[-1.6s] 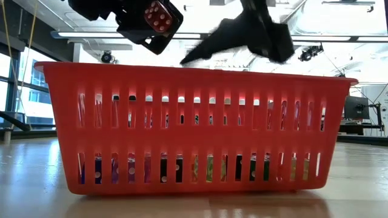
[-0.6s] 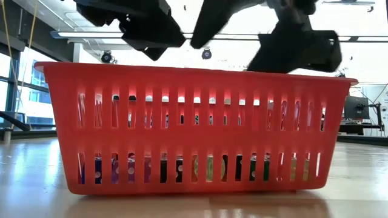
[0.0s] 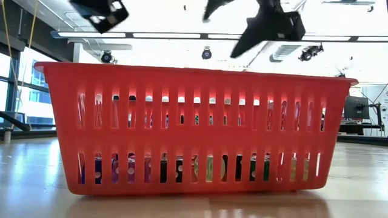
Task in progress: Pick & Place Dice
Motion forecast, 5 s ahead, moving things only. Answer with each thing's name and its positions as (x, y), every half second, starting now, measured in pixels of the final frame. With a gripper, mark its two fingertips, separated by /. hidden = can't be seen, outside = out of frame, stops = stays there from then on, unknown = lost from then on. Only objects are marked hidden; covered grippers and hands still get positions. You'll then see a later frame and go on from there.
left gripper: (120, 5)/(106, 0) (111, 20)/(104, 7) (108, 34)/(106, 14) (124, 48)/(126, 25) (129, 56)/(133, 35) (129, 55)/(134, 34) (118, 47)/(121, 25) (89, 31)/(86, 12) (48, 10)/(29, 10) (33, 21)/(16, 20) (25, 39)/(13, 35)
right gripper: (232, 58)/(204, 20) (236, 89)/(215, 71) (239, 119)/(224, 117) (239, 136)/(224, 136) (236, 141)/(223, 141) (233, 142)/(224, 142) (237, 122)/(229, 121) (245, 82)/(238, 79) outside outside outside

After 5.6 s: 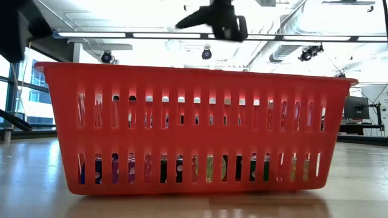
left gripper: (15, 62)/(9, 51) (106, 74)/(111, 58) (117, 110)/(114, 101) (118, 124)/(108, 121) (122, 130)/(109, 130) (127, 135)/(113, 135) (130, 142)/(115, 142) (128, 143)/(116, 143) (128, 135)/(117, 135) (129, 103)/(118, 103) outside
right gripper: (176, 27)/(182, 0) (239, 13)/(237, 0) (277, 24)/(269, 15) (273, 25)/(263, 19) (263, 24)/(252, 20) (260, 26)/(249, 22) (257, 26)/(246, 22) (256, 27)/(245, 23) (255, 25)/(244, 21) (253, 20)/(242, 12) outside

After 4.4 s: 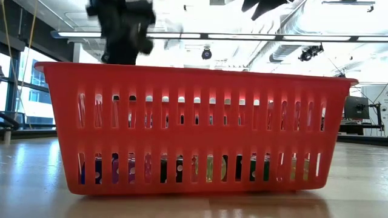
translucent green die: hidden hidden hidden (174, 28) (181, 38) (189, 41) (199, 29) (192, 35) hidden hidden hidden
left gripper: (129, 103)/(118, 103) outside outside (171, 44)/(172, 15) (179, 54)/(185, 21) (188, 59)/(198, 21) (197, 49)/(208, 5) (190, 54)/(200, 13) outside outside outside
right gripper: (253, 20)/(242, 12) outside outside outside outside outside outside (218, 31)/(221, 0) outside outside outside

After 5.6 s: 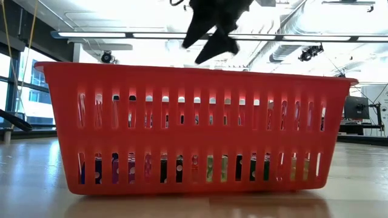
right gripper: (196, 63)/(183, 47) (203, 122)/(187, 118) (206, 139)/(193, 137) (205, 127)/(195, 126) (206, 96)/(197, 94) (206, 65)/(198, 63) (212, 57)/(203, 49) (219, 55)/(210, 40) (226, 52)/(216, 30) (229, 80)/(217, 66) (231, 113)/(218, 109)

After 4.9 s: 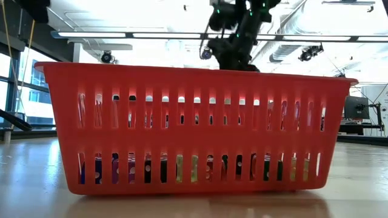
left gripper: (40, 22)/(48, 21) (90, 44)/(101, 34) (118, 52)/(132, 44) (123, 56)/(136, 49) (110, 56)/(119, 50) (103, 55)/(110, 52) (104, 56)/(110, 54) (101, 56)/(107, 54) (98, 56)/(104, 54) (101, 58)/(107, 57) (104, 61)/(109, 60)
right gripper: (230, 109)/(217, 104) (233, 130)/(221, 129) (230, 136)/(218, 134) (231, 138)/(218, 136) (244, 134)/(232, 133) (255, 124)/(244, 121) (255, 124)/(246, 121) (252, 127)/(243, 124) (250, 129)/(241, 126) stops

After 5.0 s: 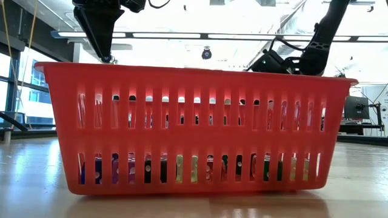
left gripper: (104, 61)/(109, 60) (104, 61)/(109, 60) (104, 62)/(110, 61) (104, 62)/(110, 61) (108, 60)/(114, 59) (107, 60)/(113, 59) (107, 60)/(113, 59) (109, 59)/(115, 58) (112, 59)/(118, 57) (114, 53)/(121, 49) (110, 43)/(119, 35)
right gripper: (250, 131)/(241, 128) (251, 132)/(241, 129) (255, 138)/(246, 136) (252, 139)/(243, 137) (235, 138)/(227, 136) (235, 138)/(227, 136) (235, 138)/(227, 136) (228, 124)/(220, 121) (219, 106)/(213, 102) (223, 81)/(217, 76) (233, 82)/(227, 77)

